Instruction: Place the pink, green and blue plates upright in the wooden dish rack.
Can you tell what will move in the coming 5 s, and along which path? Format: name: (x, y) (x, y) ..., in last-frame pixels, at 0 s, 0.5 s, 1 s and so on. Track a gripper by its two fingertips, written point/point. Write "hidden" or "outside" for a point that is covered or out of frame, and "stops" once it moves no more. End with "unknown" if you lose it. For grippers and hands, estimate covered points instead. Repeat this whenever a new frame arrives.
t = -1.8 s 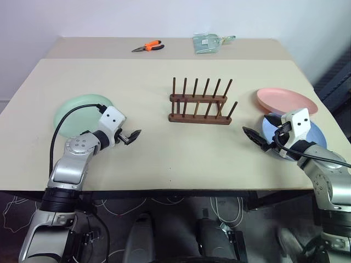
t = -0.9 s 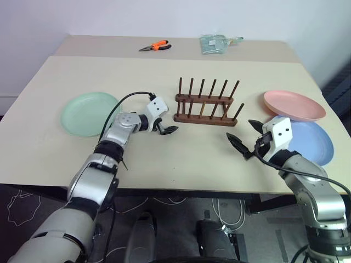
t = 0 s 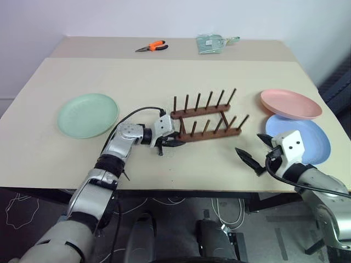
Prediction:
wooden dish rack: (206, 119) (201, 128) (206, 128) (203, 116) (201, 109) stops
pink plate: (291, 104) (284, 102) (291, 106) (287, 105) (284, 103) (287, 99) (287, 83) (267, 86) (247, 89) (233, 90) (236, 91)
left gripper: (182, 134)/(186, 143) (166, 139)/(168, 156) (184, 151)/(185, 155) (180, 139)/(182, 141) (185, 133)/(187, 136) (195, 138)/(196, 141) (191, 138)/(192, 141) (184, 136)/(186, 140) (178, 135)/(179, 138) (141, 113)/(150, 117) (85, 107)/(94, 112)
right gripper: (235, 147)/(257, 134) (250, 156)/(258, 150) (231, 148)/(234, 146) (235, 140)/(239, 139) (259, 123)/(263, 122) (289, 108)/(292, 105) (277, 104)/(280, 101) (261, 97)/(270, 94) (244, 90)/(259, 86) (241, 88)/(263, 77) (210, 119)/(230, 96)

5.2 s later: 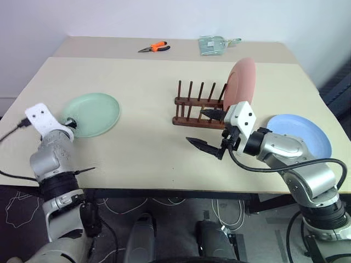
pink plate: (240, 91) (240, 91) (238, 91) (237, 91) (239, 91) (234, 90) (234, 90) (235, 90) (234, 90) (231, 90) (235, 90)
green plate: (90, 115) (102, 101) (141, 79) (178, 71) (212, 36) (210, 69) (208, 81) (208, 87) stops
blue plate: (299, 140) (299, 140) (298, 139) (297, 139) (298, 139) (294, 137) (294, 137) (295, 138) (298, 130) (302, 117) (282, 8)
left gripper: (69, 118)/(75, 122) (73, 107)/(77, 110) (84, 68)/(92, 67) (88, 44)/(103, 37) (132, 109)/(145, 117) (149, 121)/(160, 129) (154, 124)/(165, 132) (157, 124)/(167, 133) (162, 126)/(172, 135) (164, 126)/(173, 136) (148, 120)/(157, 129)
right gripper: (185, 138)/(200, 111) (182, 138)/(195, 111) (180, 120)/(189, 105) (182, 101)/(185, 101) (202, 66)/(211, 65) (201, 78)/(210, 78) (208, 81)/(221, 77) (225, 85)/(239, 74) (261, 99)/(286, 83) (277, 108)/(288, 101) (275, 0)/(286, 0)

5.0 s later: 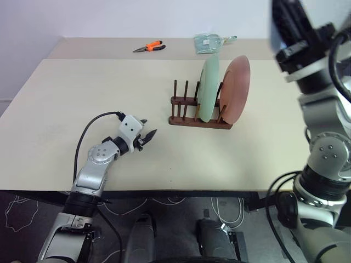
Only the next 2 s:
blue plate: (282, 8) (168, 58) (178, 71) (180, 85) (181, 86)
left gripper: (148, 120)/(157, 129) (127, 119)/(138, 127) (131, 118)/(142, 125) (134, 119)/(145, 127) (130, 120)/(140, 128)
right gripper: (275, 0)/(286, 0) (160, 43)/(167, 44) (171, 55)/(178, 55) (171, 51)/(187, 46) (256, 98)/(272, 88)

